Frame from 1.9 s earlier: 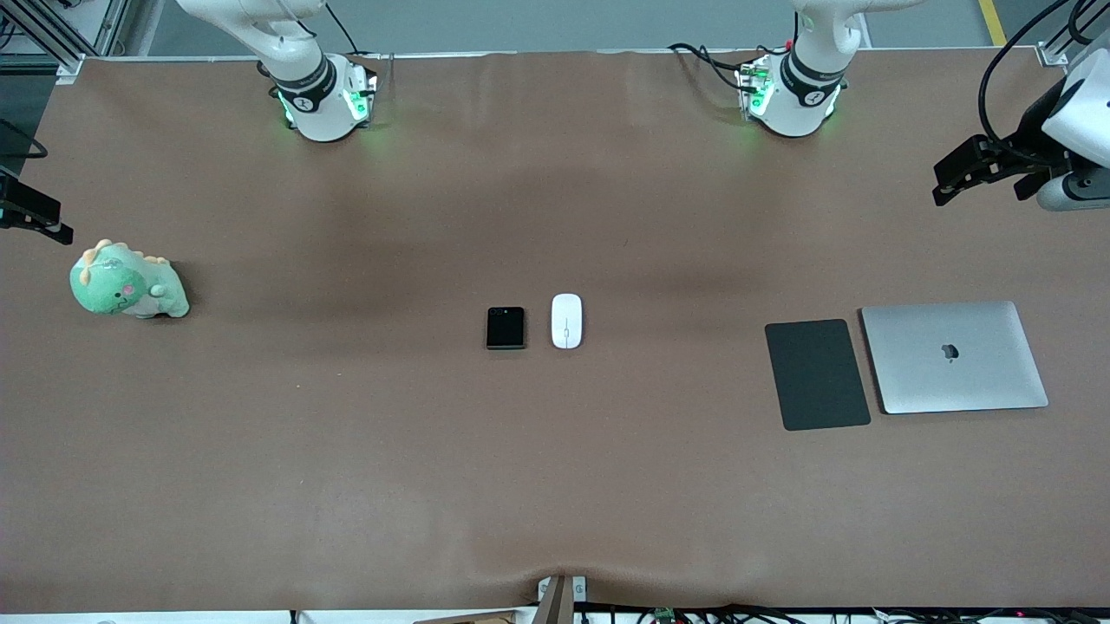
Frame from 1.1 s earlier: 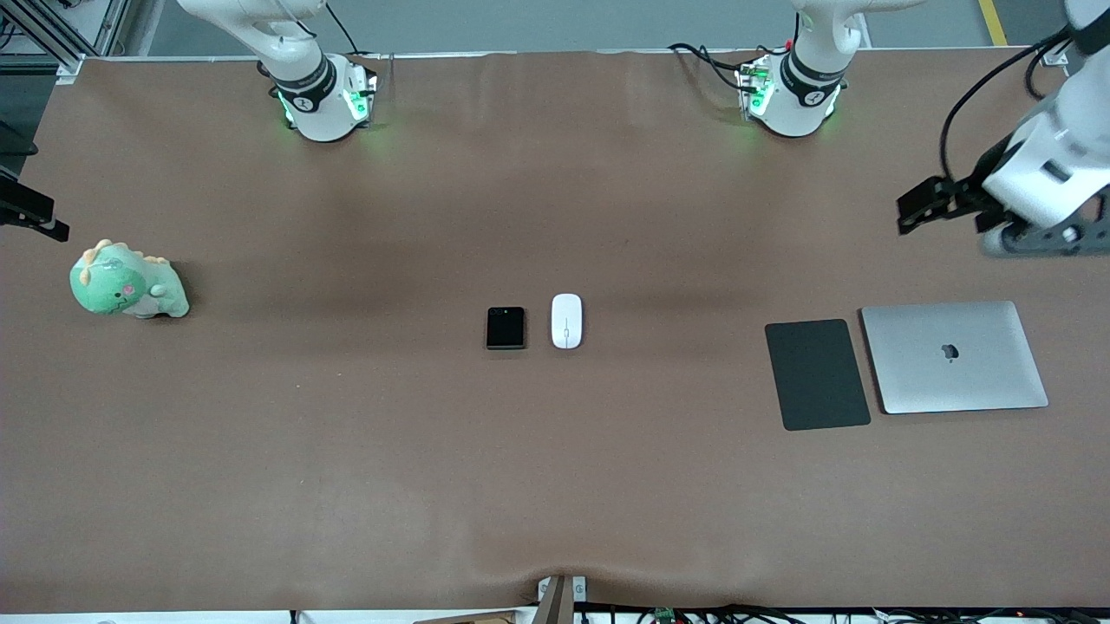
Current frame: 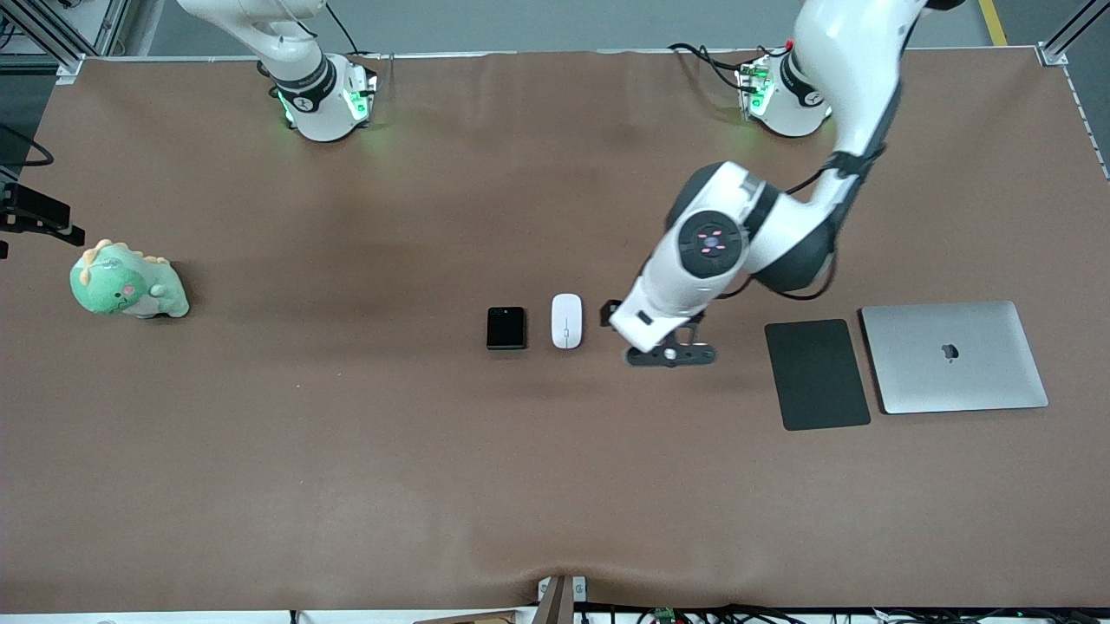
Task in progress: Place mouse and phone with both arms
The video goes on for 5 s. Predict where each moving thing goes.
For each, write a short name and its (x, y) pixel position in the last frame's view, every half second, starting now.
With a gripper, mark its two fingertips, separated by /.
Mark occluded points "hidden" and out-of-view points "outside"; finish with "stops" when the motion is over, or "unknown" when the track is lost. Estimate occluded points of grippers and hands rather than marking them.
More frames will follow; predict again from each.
white computer mouse: (565, 321) hidden hidden hidden hidden hidden hidden hidden hidden (834, 380) (831, 381)
robot's left gripper: (616, 325)/(668, 324) (557, 331)/(605, 331) (545, 329)/(591, 327) (545, 326)/(585, 324) (551, 325)/(579, 324) (552, 333)/(581, 331) (593, 368)/(625, 365) (688, 398)/(723, 398) (793, 395)/(826, 398) (819, 385)/(852, 387) (813, 386)/(843, 386)
robot's right gripper: (10, 252)/(82, 240) (28, 262)/(96, 251) (42, 261)/(107, 250) (79, 286)/(142, 275) (154, 286)/(214, 276) (211, 284)/(269, 274) (284, 290)/(341, 285) (344, 295)/(398, 291) (417, 308)/(468, 308) (457, 319)/(505, 319) (476, 326)/(521, 327)

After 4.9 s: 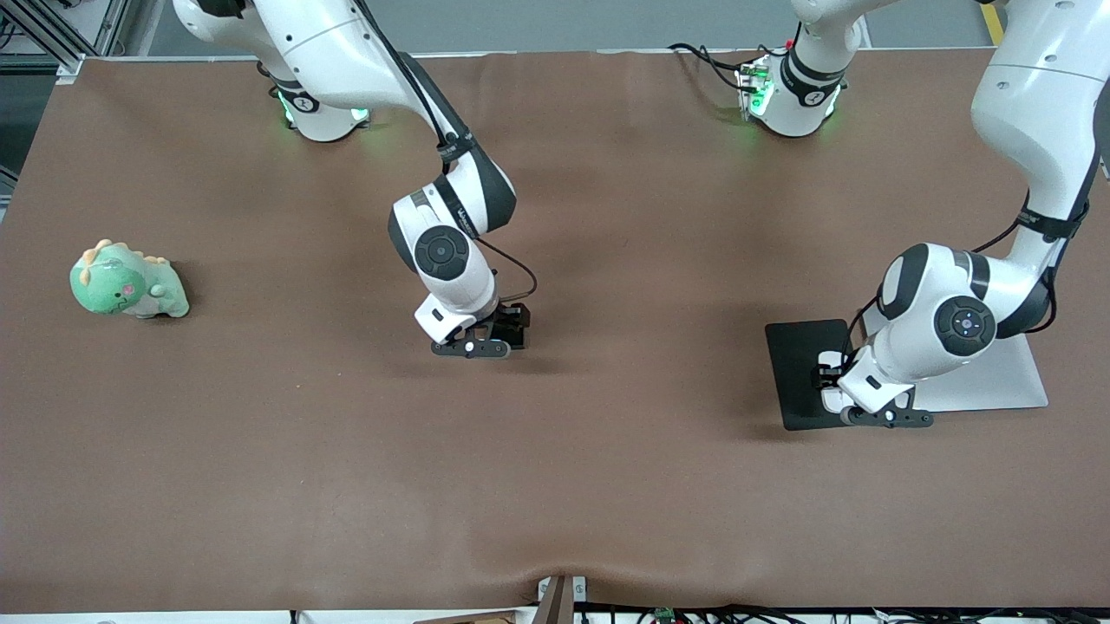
small black phone: (505, 328) (505, 328) (505, 328) (505, 328) (474, 338) (405, 335) (335, 331) (269, 325) (237, 314) (243, 309) (249, 307)
robot's left gripper: (819, 387)/(850, 388) (808, 387)/(838, 387) (808, 387)/(838, 386) (804, 384)/(837, 383) (808, 392)/(857, 391) (875, 390)/(937, 385) (921, 353)/(992, 343) (943, 305)/(1022, 298) (971, 263)/(1052, 262) (963, 230)/(1043, 226) (965, 226)/(1044, 222)
robot's right gripper: (471, 325)/(516, 326) (483, 328)/(527, 328) (486, 325)/(529, 326) (489, 325)/(524, 324) (456, 329)/(493, 331) (393, 339)/(430, 345) (318, 327)/(356, 330) (252, 321)/(290, 321) (218, 313)/(254, 311) (224, 306)/(259, 306) (227, 304)/(268, 304)

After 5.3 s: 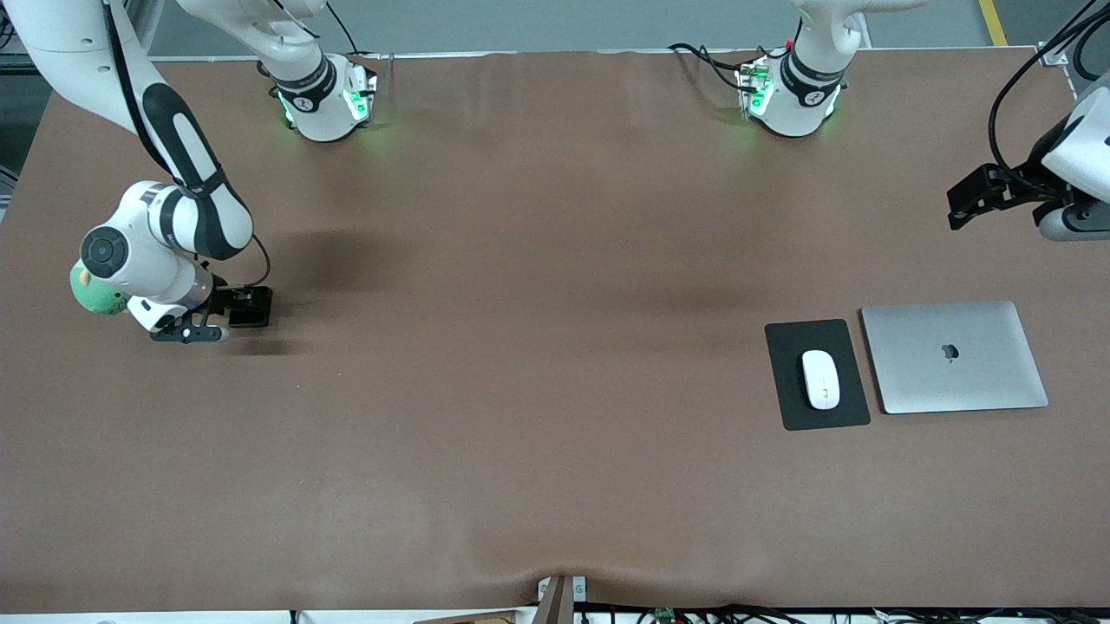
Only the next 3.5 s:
robot's left gripper: (953, 223)/(1030, 221) (939, 219)/(1014, 217) (940, 220)/(1014, 218) (940, 222)/(1014, 220) (938, 223)/(1012, 220) (936, 223)/(1010, 220) (938, 221)/(1013, 218) (925, 216)/(999, 215)
robot's right gripper: (221, 311)/(264, 310) (180, 344)/(228, 342) (124, 368)/(180, 365) (79, 355)/(143, 349) (29, 295)/(101, 287) (8, 244)/(82, 237) (7, 228)/(81, 222) (14, 227)/(87, 220)

